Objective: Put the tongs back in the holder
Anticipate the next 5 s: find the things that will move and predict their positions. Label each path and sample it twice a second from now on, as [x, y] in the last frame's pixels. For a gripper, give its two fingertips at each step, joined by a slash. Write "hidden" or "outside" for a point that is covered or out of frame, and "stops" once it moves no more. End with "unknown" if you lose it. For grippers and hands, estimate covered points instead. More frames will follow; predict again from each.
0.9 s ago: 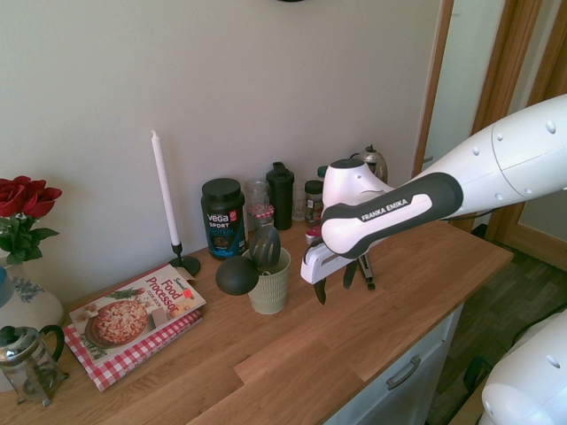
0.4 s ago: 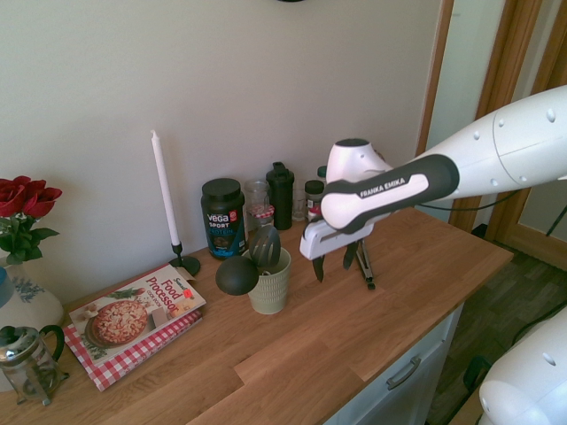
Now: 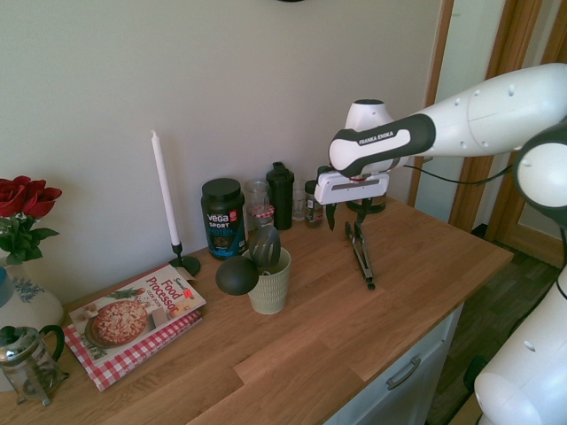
metal tongs with black tips: [360, 253] [360, 253] [363, 253] [365, 253] [365, 253] [365, 253] [364, 253] [346, 238] [321, 218] [296, 197] [268, 208]
robot gripper: [332, 230]/[359, 225] [330, 239]/[355, 233] [332, 236]/[358, 232] [338, 237]/[364, 233] [340, 246]/[365, 242] [344, 248]/[364, 245] [351, 249]/[361, 247] [335, 230]/[342, 228] [309, 203]/[316, 201] [283, 177]/[290, 174] [255, 185]/[262, 181]

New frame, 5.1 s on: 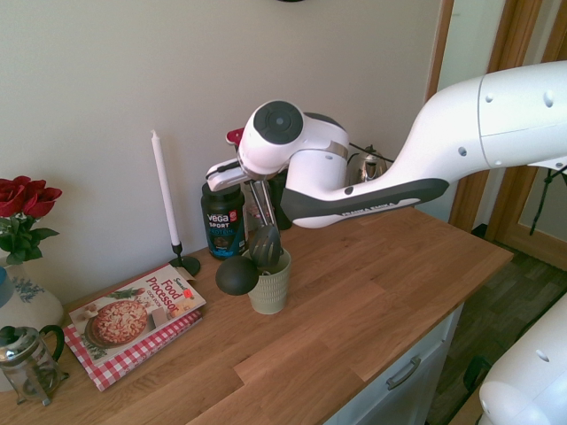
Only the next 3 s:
metal tongs with black tips: [264, 211] [260, 241] [260, 247] stops
black ladle: [244, 278] [240, 277] [232, 273] [231, 274] [221, 267] stops
black slotted spoon: [266, 258] [264, 258] [256, 257] [253, 261] [241, 264] stops
robot gripper: [251, 187]/[259, 183] [245, 215]/[253, 212] [246, 220]/[254, 216] [251, 224]/[259, 220] [251, 228]/[259, 224] [239, 235]/[264, 224] [243, 228]/[268, 216]

